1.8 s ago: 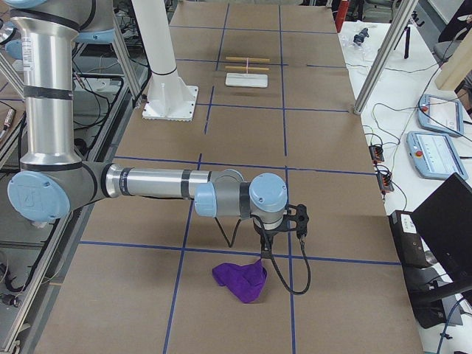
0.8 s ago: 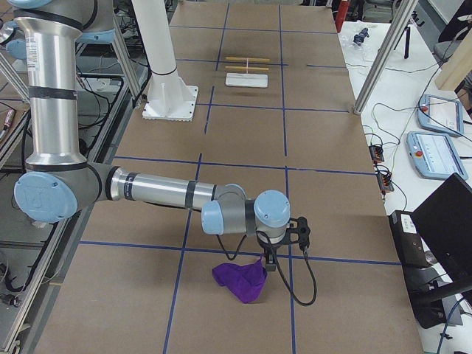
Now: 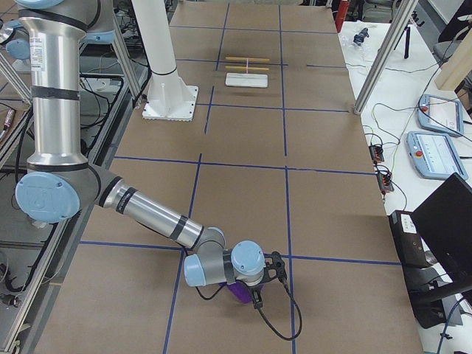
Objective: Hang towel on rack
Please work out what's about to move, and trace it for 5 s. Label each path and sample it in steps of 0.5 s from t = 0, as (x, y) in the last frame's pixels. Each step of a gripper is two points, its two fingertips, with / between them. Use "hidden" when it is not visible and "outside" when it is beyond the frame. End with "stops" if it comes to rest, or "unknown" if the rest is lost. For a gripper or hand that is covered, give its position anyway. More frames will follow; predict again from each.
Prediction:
purple towel: (242, 280) (242, 280) (250, 265) (275, 221) (299, 177) (299, 139) (294, 101) (281, 73) (278, 71) (274, 69) (272, 67)
robot's left gripper: outside outside outside outside outside/(286, 2) (295, 13)/(295, 16) (287, 29)/(292, 28) (275, 50)/(283, 48) (268, 56)/(277, 53) (267, 58)/(276, 55) (268, 59)/(274, 56)
robot's right gripper: (250, 273)/(257, 299) (248, 276)/(254, 296) (255, 279)/(256, 282) (279, 246)/(280, 248) (314, 174)/(315, 176) (310, 114)/(311, 116) (292, 85)/(292, 87) (278, 69)/(278, 71) (272, 67)/(272, 69) stops

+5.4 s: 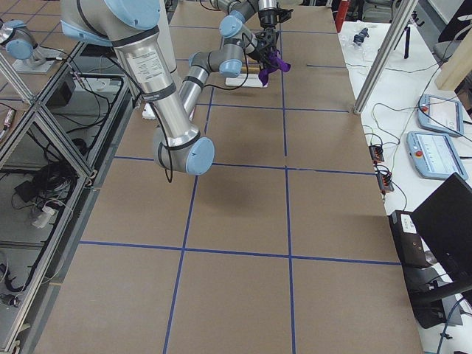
purple towel: (272, 67) (272, 68) (271, 72) (270, 76) (270, 72) (265, 67) (258, 63) (254, 61) (254, 62) (253, 67) (252, 71)
robot's left gripper: (270, 58)/(270, 58) (270, 57)/(270, 57) (271, 55)/(271, 55) (269, 50)/(269, 50) (260, 39)/(260, 39) (245, 37)/(245, 37) (252, 34)/(252, 34) (259, 27)/(259, 27) (258, 31)/(258, 32) (252, 29)/(258, 36) (255, 21)/(258, 32)
robot's right gripper: (271, 64)/(271, 65) (270, 61)/(270, 69) (264, 68)/(266, 85) (255, 89)/(259, 103) (255, 121)/(260, 134) (258, 159)/(266, 176) (260, 185)/(268, 205) (263, 201)/(271, 223) stops

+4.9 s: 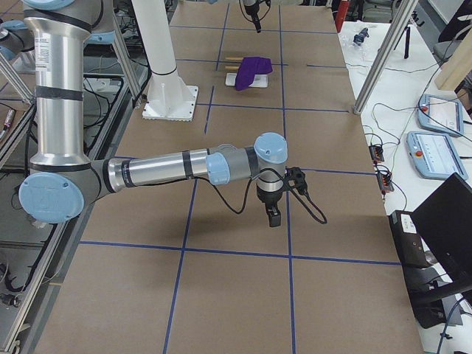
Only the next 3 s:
robot's left gripper: (253, 24)/(257, 35) (267, 8)/(267, 19) outside/(272, 3) outside/(264, 1) stops
robot's right gripper: (265, 202)/(273, 224) (261, 208)/(267, 231) (259, 215)/(262, 241) stops

